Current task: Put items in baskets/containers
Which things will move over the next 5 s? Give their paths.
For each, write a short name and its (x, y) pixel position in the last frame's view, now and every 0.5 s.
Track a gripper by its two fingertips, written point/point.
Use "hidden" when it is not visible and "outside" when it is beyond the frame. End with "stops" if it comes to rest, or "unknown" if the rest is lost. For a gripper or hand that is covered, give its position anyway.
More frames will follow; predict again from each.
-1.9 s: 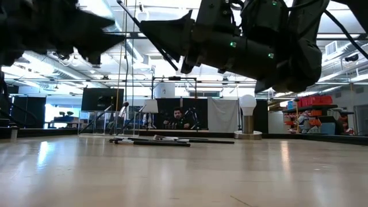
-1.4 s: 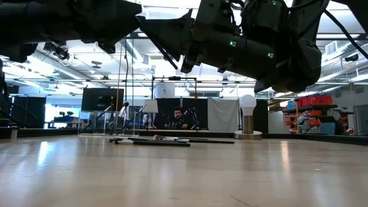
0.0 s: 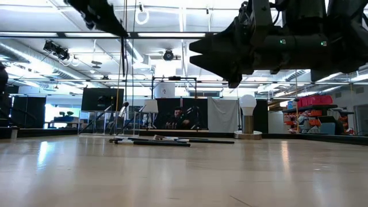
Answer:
thin black makeup brush: (122, 49) (122, 70) (122, 91) (121, 106) (117, 114) (116, 118) stops
robot's left gripper: (127, 39)/(127, 39) (128, 83)/(128, 83) (131, 88)/(132, 88) (128, 90)/(129, 90) (127, 106)/(128, 106) (124, 107)/(126, 107) (117, 79)/(121, 78) (115, 85)/(115, 81) (113, 61)/(109, 54) stops
robot's right gripper: (189, 48)/(189, 60) (189, 49)/(189, 60) (189, 49)/(189, 60) (189, 49)/(189, 60) (189, 49)/(189, 61) (189, 49)/(189, 61) (189, 50)/(189, 62) (177, 75)/(180, 85) (127, 115)/(134, 116) (136, 149)/(140, 147) (141, 164)/(141, 164)

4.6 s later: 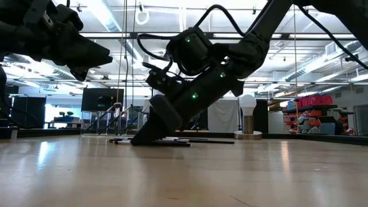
black makeup brush with silver ferrule: (152, 143) (152, 143) (154, 99) (154, 15) (156, 3) (155, 7) (154, 11) (149, 20) (129, 53) (108, 86) (100, 103)
robot's left gripper: (112, 59)/(109, 53) (112, 57)/(109, 51) (92, 26)/(83, 20) (121, 27)/(114, 21) (162, 7)/outside outside outside (157, 29)/(156, 29) (123, 73)/(124, 73) (106, 84)/(106, 84) (101, 106)/(102, 106)
robot's right gripper: (136, 155)/(139, 153) (139, 161)/(140, 161) (134, 86)/(135, 87) outside outside outside outside outside/(151, 4) outside outside/(204, 3) outside/(204, 4)

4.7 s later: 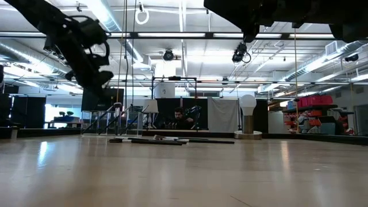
black makeup brush with silver ferrule: (100, 99) (99, 106) (99, 113) (98, 119) stops
slim black and silver makeup brush: (204, 141) (204, 141) (204, 141) (204, 141) (204, 141) (204, 141) (204, 141) (204, 141) (203, 141) (203, 126) (181, 69)
robot's left gripper: (102, 97)/(102, 97) (98, 107)/(100, 108) (98, 95)/(104, 96) (121, 81)/(124, 78) (118, 79)/(116, 72) (112, 80)/(110, 73) (113, 80)/(110, 73) (113, 80)/(110, 73) (113, 80)/(110, 73) (112, 78)/(109, 70) (124, 62)/(118, 54)
robot's right gripper: outside/(204, 3) outside/(204, 3) outside/(204, 7) (197, 48)/(199, 57) (167, 109)/(175, 114) (185, 139)/(189, 136) (192, 145)/(195, 142) (191, 147)/(194, 145) (188, 157)/(189, 157) (188, 136)/(189, 136) (158, 54)/(158, 54)

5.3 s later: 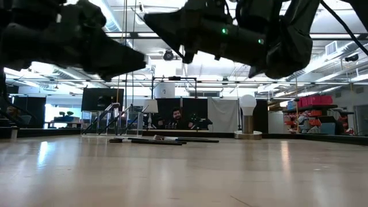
slim black and silver makeup brush: (158, 30) (157, 27) (159, 24) (157, 27) (154, 62) (147, 67) (140, 70) (133, 79) (132, 100) (132, 106) (132, 109)
robot's left gripper: (148, 64)/(146, 58) (165, 38)/(165, 28) (165, 29)/(165, 26) (163, 28)/(163, 28) (159, 69)/(159, 68) (138, 81)/(138, 80) (130, 57)/(130, 57) (134, 83)/(135, 83) (132, 101)/(132, 101) (130, 114)/(130, 114) (129, 115)/(131, 115)
robot's right gripper: (144, 18)/(144, 18) (143, 9)/(143, 10) (144, 7)/(144, 7) (140, 7)/(141, 10) outside/(158, 1) outside/(204, 1) (206, 1)/(203, 14) (206, 3)/(203, 16) stops

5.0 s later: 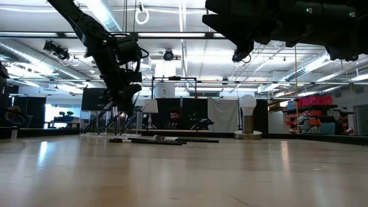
slim black and silver makeup brush: (132, 109) (131, 120) stops
large fluffy makeup brush: (181, 139) (181, 139) (181, 139) (181, 139) (181, 139) (182, 138) (185, 138) (185, 133) (170, 88) (156, 31) (156, 12)
robot's left gripper: (129, 114)/(131, 115) (132, 104)/(136, 104) (137, 72)/(139, 70) (122, 75)/(119, 69) (115, 67)/(113, 62) (116, 67)/(113, 62) (116, 68)/(113, 63) (116, 68)/(113, 63) (118, 74)/(115, 71) (132, 34)/(124, 27) outside
robot's right gripper: (206, 6)/(202, 19) (205, 6)/(202, 19) (205, 24)/(202, 36) (177, 65)/(179, 75) (170, 107)/(178, 110) (173, 133)/(180, 133) (178, 142)/(181, 141) (181, 141)/(181, 141) (157, 85)/(157, 85) (150, 11)/(149, 12) outside

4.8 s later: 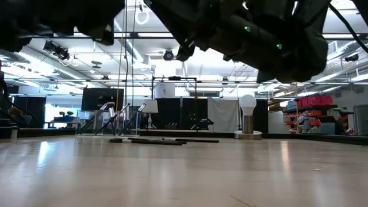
large fluffy makeup brush: (156, 13) (156, 12) (156, 12) (154, 12) (151, 15) (137, 28) (116, 48) (100, 65) (98, 76) (93, 101) (93, 110)
robot's left gripper: (124, 4)/outside outside outside outside outside outside (117, 33)/(117, 33) (106, 59)/(106, 59) (104, 68)/(104, 68) (100, 90)/(100, 90) (96, 95)/(97, 95)
robot's right gripper: outside outside outside outside outside/(142, 3) (172, 2)/(166, 21) (203, 11)/(198, 27) (202, 16)/(198, 30) stops

